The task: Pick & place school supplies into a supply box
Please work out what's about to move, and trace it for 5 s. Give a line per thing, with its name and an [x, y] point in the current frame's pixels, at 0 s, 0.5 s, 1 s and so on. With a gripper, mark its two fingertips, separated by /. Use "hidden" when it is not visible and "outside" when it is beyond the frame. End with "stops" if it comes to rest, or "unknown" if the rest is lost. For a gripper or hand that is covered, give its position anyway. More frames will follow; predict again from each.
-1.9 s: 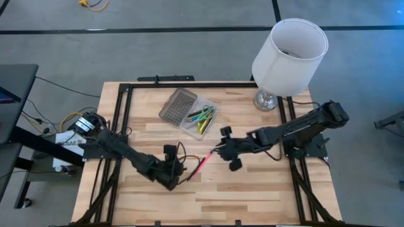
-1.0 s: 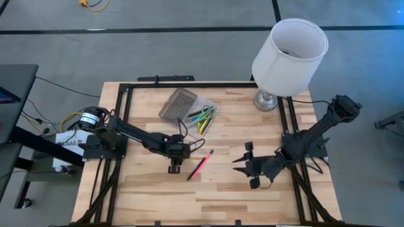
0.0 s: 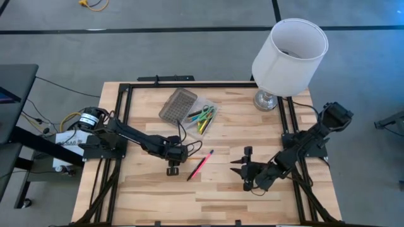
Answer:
orange pencil: [190, 158] [185, 158] [183, 158] [179, 157] [177, 156] [177, 156] [177, 156] [178, 155] [188, 136] [196, 119] [198, 116]
robot's left gripper: [180, 158]/[180, 162] [175, 160]/[175, 161] [171, 161]/[171, 162] [172, 159]/[172, 159] [168, 154]/[168, 155] [168, 153]/[168, 153] [170, 151]/[170, 151] [174, 151]/[174, 151] [185, 135]/[185, 135] [195, 112]/[195, 112] [194, 112]/[195, 112]

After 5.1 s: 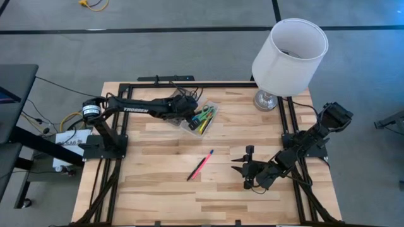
pink pen: [203, 164] [203, 164] [203, 164] [203, 164] [203, 164] [203, 164] [203, 164] [203, 164] [204, 161] [206, 160] [209, 158]
black pen: [196, 169] [196, 169] [196, 169] [196, 169] [196, 169] [196, 169] [196, 169] [195, 167] [191, 156] [184, 142] [184, 142]
robot's left gripper: [194, 112]/[194, 113] [193, 112]/[194, 114] [194, 116]/[196, 118] [193, 140]/[193, 143] [181, 155]/[182, 158] [173, 159]/[175, 163] stops
robot's right gripper: [231, 166]/[231, 161] [231, 166]/[231, 161] [231, 166]/[231, 161] [222, 168]/[221, 163] [211, 166]/[209, 161] [209, 160]/[207, 155] [212, 158]/[209, 154] [211, 158]/[209, 154] [214, 154]/[214, 154] [219, 153]/[218, 152] [223, 151]/[222, 149]

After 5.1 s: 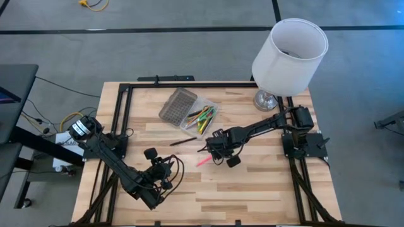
pink pen: [210, 158] [211, 156] [210, 155] [208, 152] [205, 136] [201, 124] [198, 116] stops
robot's left gripper: [172, 157]/[174, 161] [172, 157]/[174, 161] [172, 158]/[174, 161] [172, 158]/[174, 161] [167, 154]/[169, 157] [167, 155]/[169, 157] [167, 154]/[169, 157] [167, 154]/[169, 157] [167, 154]/[169, 157] [169, 145]/[170, 148] [176, 140]/[176, 143]
robot's right gripper: [223, 151]/[222, 150] [223, 151]/[223, 150] [223, 148]/[223, 148] [219, 146]/[219, 146] [214, 131]/[214, 131] [209, 108]/[209, 108] [207, 108]/[206, 107] [207, 109]/[206, 106] [208, 121]/[207, 118] [210, 135]/[209, 133] [217, 156]/[216, 154]

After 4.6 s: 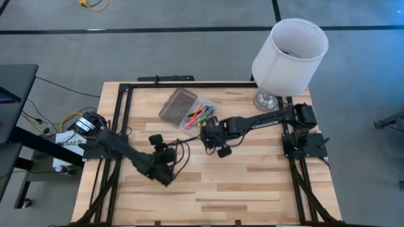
robot's left gripper: [170, 144]/[171, 147] [176, 139]/[177, 142] [180, 140]/[181, 143] [178, 145]/[179, 148] stops
robot's right gripper: [212, 139]/[211, 136] [219, 159]/[217, 157] [224, 167]/[223, 164] [227, 164]/[226, 161] [225, 156]/[225, 153] [221, 162]/[220, 159] [245, 148]/[244, 145] [251, 143]/[251, 139] [245, 142]/[245, 139] stops

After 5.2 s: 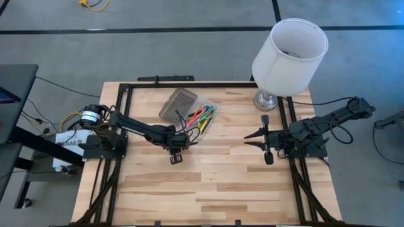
orange pencil: [196, 115] [196, 115] [196, 115] [196, 115] [196, 115] [196, 115] [196, 115] [196, 115] [197, 116] [199, 117] [203, 129]
pink pen: [198, 117] [198, 117] [198, 117] [198, 117] [198, 117] [198, 116] [196, 116] [196, 115] [197, 117] [198, 119] [203, 132]
black pen: [185, 145] [187, 147] [192, 145] [199, 120] [199, 117] [199, 117] [198, 118] [198, 119] [199, 120] [201, 122] [206, 133]
clear supply box with gray lid: [189, 113] [189, 113] [189, 113] [189, 113] [189, 113] [189, 113] [189, 113] [189, 113] [189, 115] [191, 117] [195, 131]
robot's left gripper: [179, 147]/[179, 148] [179, 147]/[179, 148] [186, 150]/[186, 152] [197, 121]/[198, 122] [197, 119]/[197, 120] [195, 116]/[196, 118] [187, 110]/[190, 114] [181, 104]/[182, 107] [178, 104]/[180, 107] [179, 113]/[180, 117] [183, 128]/[183, 132]
robot's right gripper: [244, 142]/[244, 139] [244, 142]/[244, 139] [244, 142]/[244, 139] [244, 142]/[244, 139] [244, 143]/[244, 139] [244, 142]/[244, 139] [243, 143]/[243, 139] [236, 147]/[236, 144] stops

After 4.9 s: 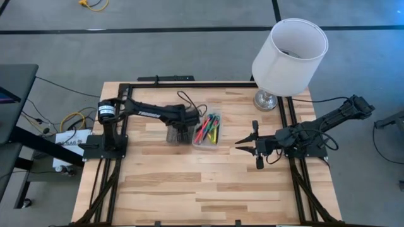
orange pencil: [202, 127] [205, 137] [205, 140] [203, 141] [201, 142] [200, 142] [200, 142] [201, 143] [202, 144] stops
pink pen: [202, 130] [205, 142] [205, 145] [202, 146] [200, 148] [200, 148] [201, 148] [202, 148] [205, 148] stops
black pen: [206, 131] [208, 141] [209, 144] [207, 145] [205, 146] [205, 146] [205, 146] [207, 147] [211, 149] stops
clear supply box with gray lid: [194, 128] [196, 141] [196, 144] [194, 144] [193, 145] [193, 145] [193, 145] [193, 146] [194, 145] [195, 144] [198, 144]
robot's left gripper: [182, 125]/[182, 129] [184, 140]/[183, 143] [183, 143]/[183, 147] [184, 142]/[184, 146] [177, 130]/[177, 133] [155, 126]/[157, 130] [156, 139]/[157, 142] [164, 140]/[164, 144] [167, 136]/[167, 140] [167, 134]/[168, 138] [173, 133]/[173, 137]
robot's right gripper: [235, 147]/[235, 144] [235, 147]/[235, 144] [227, 148]/[227, 145] [218, 140]/[217, 137] stops

